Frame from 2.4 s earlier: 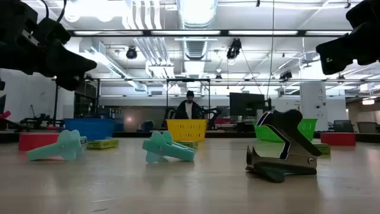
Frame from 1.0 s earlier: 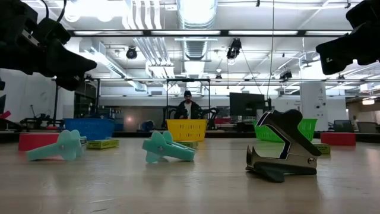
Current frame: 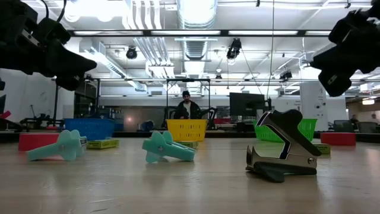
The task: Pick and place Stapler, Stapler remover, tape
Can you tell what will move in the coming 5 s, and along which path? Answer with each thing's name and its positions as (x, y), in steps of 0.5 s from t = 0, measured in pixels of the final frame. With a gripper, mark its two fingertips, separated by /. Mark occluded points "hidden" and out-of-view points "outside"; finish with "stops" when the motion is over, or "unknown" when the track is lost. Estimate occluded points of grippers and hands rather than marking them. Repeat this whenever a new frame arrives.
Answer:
red tape roll: (338, 139) (338, 139) (338, 139) (338, 139) (338, 139) (341, 139) (323, 122) (305, 106) (283, 100) hidden hidden
robot's right gripper: (313, 64)/(311, 67) (315, 89)/(313, 100) (326, 105)/(330, 106) (323, 125)/(331, 123) (332, 137)/(338, 133) (334, 137)/(336, 137) (334, 136)/(334, 135) (299, 102)/(300, 103) (277, 99)/(278, 99) (271, 119)/(272, 119) (271, 132)/(272, 132)

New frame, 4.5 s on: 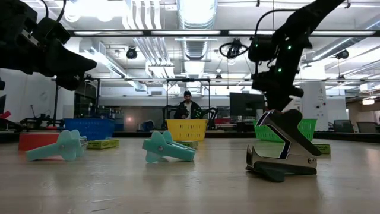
robot's right gripper: (271, 119)/(272, 119) (271, 132)/(272, 132) (268, 125)/(272, 125) (277, 99)/(281, 101) (338, 88)/(332, 95) outside outside outside outside outside outside

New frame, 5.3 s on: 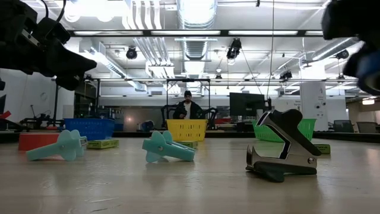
blue tape roll: (375, 74) (304, 52) (290, 78) (276, 104) hidden hidden hidden hidden hidden hidden hidden
robot's right gripper: (378, 91)/(375, 94) (298, 66)/(298, 68) (280, 94)/(282, 95) (274, 114)/(276, 115) (276, 124)/(278, 124) (278, 130)/(280, 130) (275, 128)/(278, 129) (277, 121)/(284, 122) (276, 106)/(284, 108) (284, 94)/(291, 101) (295, 123)/(304, 127)

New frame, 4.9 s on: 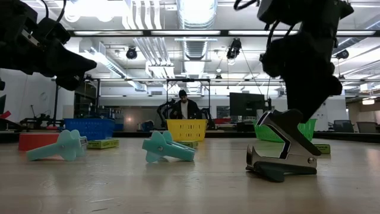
yellow-green staple box: (317, 149) (315, 149) (313, 148) (308, 146) hidden (319, 147) (320, 146) (297, 134) (258, 114) (219, 94) (196, 97)
robot's right gripper: (292, 116)/(302, 122) (306, 140)/(316, 144) (307, 152)/(317, 154) (298, 152)/(302, 152) (329, 151)/(328, 150) (321, 140)/(328, 140) (309, 149)/(322, 147) (313, 148)/(316, 147) (254, 112)/(257, 113) (210, 83)/(212, 84) (196, 100)/(197, 99)

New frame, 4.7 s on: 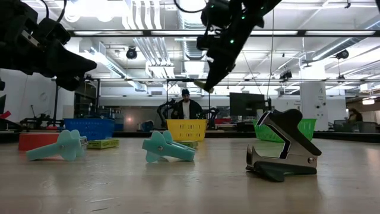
yellow-green staple box: (204, 86) (191, 105) (192, 117) hidden hidden hidden hidden hidden hidden hidden hidden
robot's right gripper: (206, 89)/(207, 89) (194, 108)/(195, 107) (196, 119)/(196, 118) (196, 128)/(196, 126) (199, 125)/(198, 124) (191, 97)/(190, 100) (201, 96)/(191, 101) (188, 107)/(174, 107) (200, 135)/(177, 130) (203, 145)/(182, 141) (197, 144)/(186, 142)

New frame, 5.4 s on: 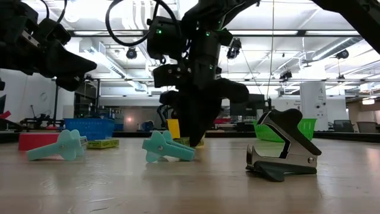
yellow-green staple box: (188, 142) (184, 101) (187, 100) (192, 110) (194, 117) hidden hidden hidden hidden hidden hidden
robot's right gripper: (195, 141)/(187, 140) (186, 96)/(183, 95) (191, 94)/(191, 94) (191, 110)/(191, 110) (192, 117)/(193, 117) (194, 128)/(195, 127) (192, 126)/(194, 124) (180, 107)/(180, 107) (182, 101)/(181, 102) (204, 59)/(204, 59) (239, 32)/(239, 32)

